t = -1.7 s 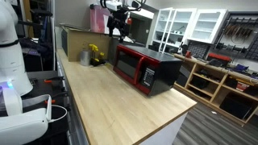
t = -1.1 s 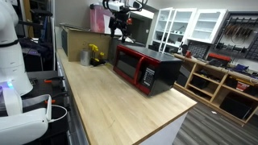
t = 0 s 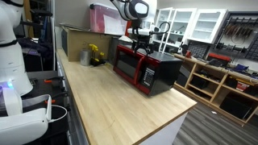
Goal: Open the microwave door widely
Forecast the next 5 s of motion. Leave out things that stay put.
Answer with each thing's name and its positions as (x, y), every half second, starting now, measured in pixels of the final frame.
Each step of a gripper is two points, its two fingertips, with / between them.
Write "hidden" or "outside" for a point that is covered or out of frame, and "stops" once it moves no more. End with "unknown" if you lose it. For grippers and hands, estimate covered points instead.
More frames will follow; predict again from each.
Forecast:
red and black microwave door: (129, 64) (129, 64) (129, 64) (129, 64) (129, 64) (126, 65) (122, 66) (120, 67) stops
gripper: (146, 59)/(135, 57) (148, 63)/(138, 60) (144, 64)/(140, 62) (142, 63)/(140, 63) (142, 63)/(140, 63) (140, 64)/(137, 63) (129, 64)/(126, 63) (117, 59)/(107, 56) (113, 42)/(100, 40) (130, 36)/(116, 36) (140, 44)/(130, 43)

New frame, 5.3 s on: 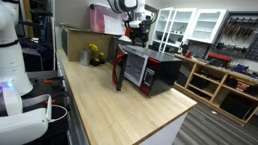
red and black microwave door: (119, 67) (119, 67) (119, 67) (119, 67) (116, 67) (112, 67) (109, 66) (104, 64) (100, 61) (96, 58) (96, 56)
gripper: (143, 47)/(134, 45) (144, 47)/(135, 45) (142, 53)/(132, 51) (136, 55)/(127, 52) (130, 54)/(123, 52) (124, 52)/(121, 51) (118, 50)/(118, 50) (112, 50)/(114, 48) (107, 48)/(110, 46) (99, 48)/(102, 45) (96, 47)/(99, 44)

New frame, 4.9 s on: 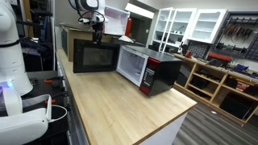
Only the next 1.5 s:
gripper: (96, 47)/(99, 44) (96, 45)/(99, 43) (97, 34)/(98, 34) (105, 26)/(99, 27)

